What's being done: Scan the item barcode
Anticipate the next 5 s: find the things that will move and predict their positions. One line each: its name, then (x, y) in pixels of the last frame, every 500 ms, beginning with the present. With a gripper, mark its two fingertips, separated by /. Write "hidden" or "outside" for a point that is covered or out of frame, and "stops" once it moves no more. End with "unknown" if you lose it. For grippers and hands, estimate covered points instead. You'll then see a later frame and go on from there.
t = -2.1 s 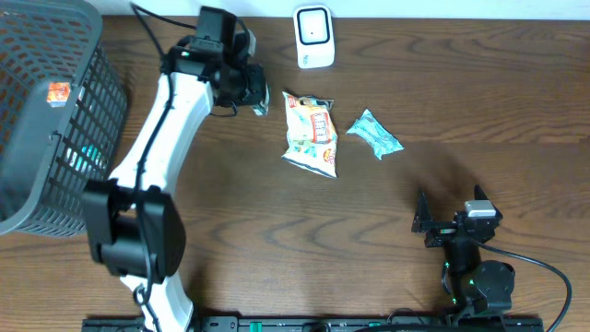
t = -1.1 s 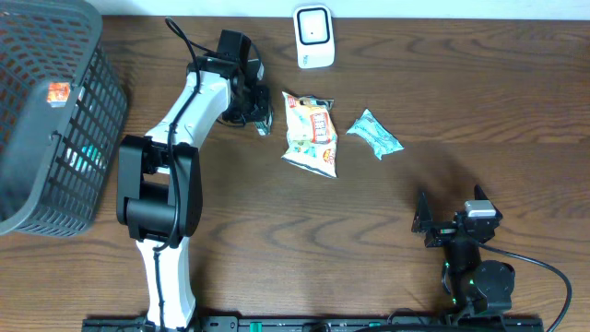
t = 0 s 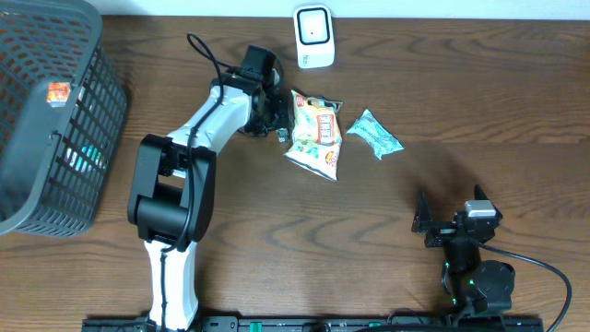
dark green box with white circle: (277, 127) (265, 127) (265, 127) (265, 127) (265, 127) (271, 128) (284, 131) (292, 133) stops
white and orange snack bag: (315, 136) (315, 136) (315, 136) (315, 136) (315, 136) (315, 136) (324, 137) (329, 139) stops
robot's left gripper: (273, 124)/(292, 120) (243, 102)/(271, 97) (226, 94)/(247, 91) (231, 103)/(233, 103) (242, 122)/(244, 122) (253, 124)/(255, 124) (264, 127)/(266, 126) (274, 127)/(275, 127) (265, 106)/(267, 106) (227, 69)/(261, 70) (219, 69)/(256, 70)

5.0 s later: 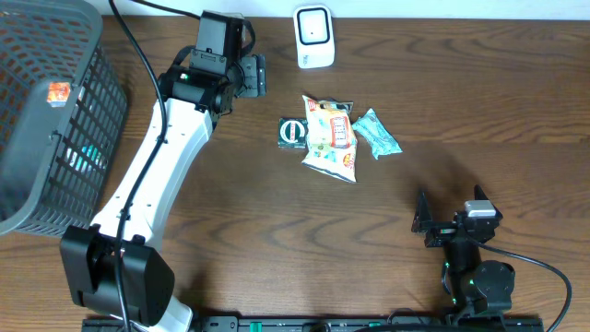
robot's left gripper: (219, 69)/(256, 70) (229, 83)/(266, 84) (212, 58)/(259, 58) (56, 13)/outside outside/(6, 30) (28, 115)/(43, 75) (51, 116)/(63, 79) (64, 116)/(72, 92) (65, 111)/(71, 94) (69, 107)/(70, 105) (9, 81)/(10, 79)

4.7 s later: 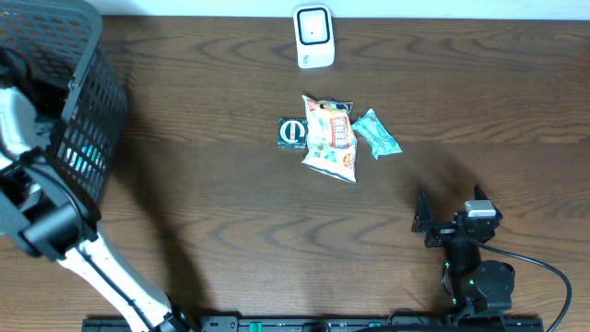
small orange tissue pack: hidden (10, 57) (78, 24) (169, 18) (212, 56) (239, 97) (247, 111) (253, 118) (262, 124) (268, 128) (268, 128)
robot's left gripper: (61, 113)/(62, 111) outside (55, 25)/(56, 23) (165, 14)/(167, 14) (220, 69)/(222, 69) (232, 97)/(234, 97) (243, 115)/(244, 115) (247, 111)/(248, 111) (256, 122)/(258, 122) (261, 126)/(268, 127) (243, 109)/(275, 114)

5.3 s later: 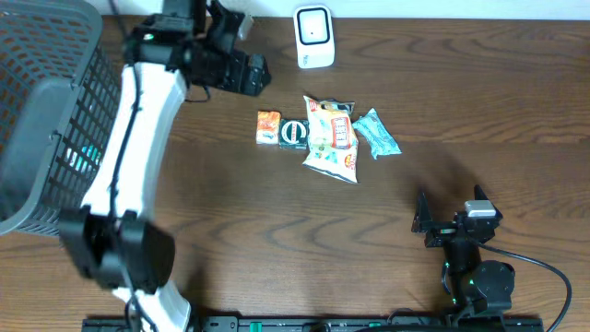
small teal tissue pack: (85, 159) hidden (85, 159) (85, 159) (85, 159) (85, 158) (86, 158) (65, 135) (30, 71) (148, 56) (257, 117)
robot's left gripper: (229, 70)/(268, 79) (92, 26)/(146, 10) outside (16, 130)/(29, 84) (50, 161)/(61, 120) (77, 171)/(86, 132) (88, 162)/(90, 152) (59, 138)/(59, 133) outside (152, 47)/(159, 45) (256, 111)/(262, 110)

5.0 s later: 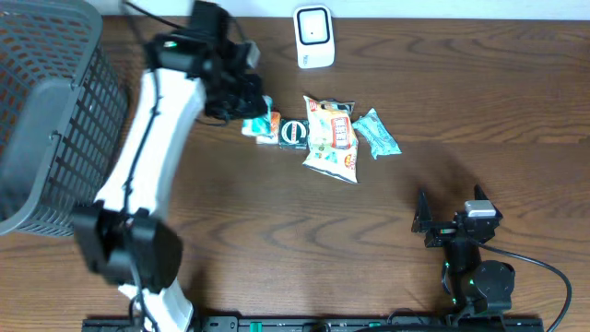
small teal tissue pack: (257, 117) (270, 146) (267, 161) (277, 165) stops
robot's left gripper: (256, 111)/(262, 110) (264, 137)/(269, 135) (255, 162)/(261, 155) (279, 163)/(292, 150) (252, 127)/(281, 109) (164, 96)/(213, 85) (128, 118)/(175, 104) (148, 115)/(195, 106) (124, 119)/(170, 106) (118, 120)/(164, 106) (118, 120)/(164, 105)

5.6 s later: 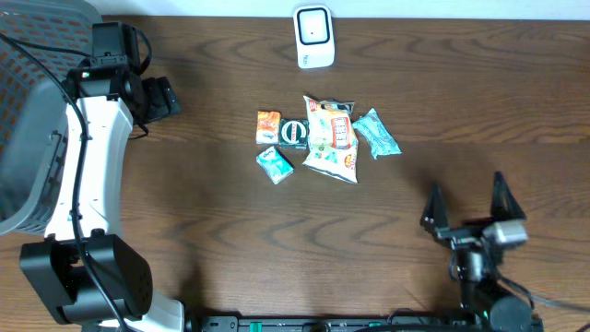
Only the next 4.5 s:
robot's right gripper: (437, 181)/(494, 173) (462, 202)/(527, 189) (469, 174)/(543, 162) (401, 107)/(455, 76) (377, 111)/(416, 95) (369, 115)/(402, 108) (357, 117)/(388, 116) (353, 94)/(389, 98) (342, 105)/(383, 110) (337, 93)/(376, 101)

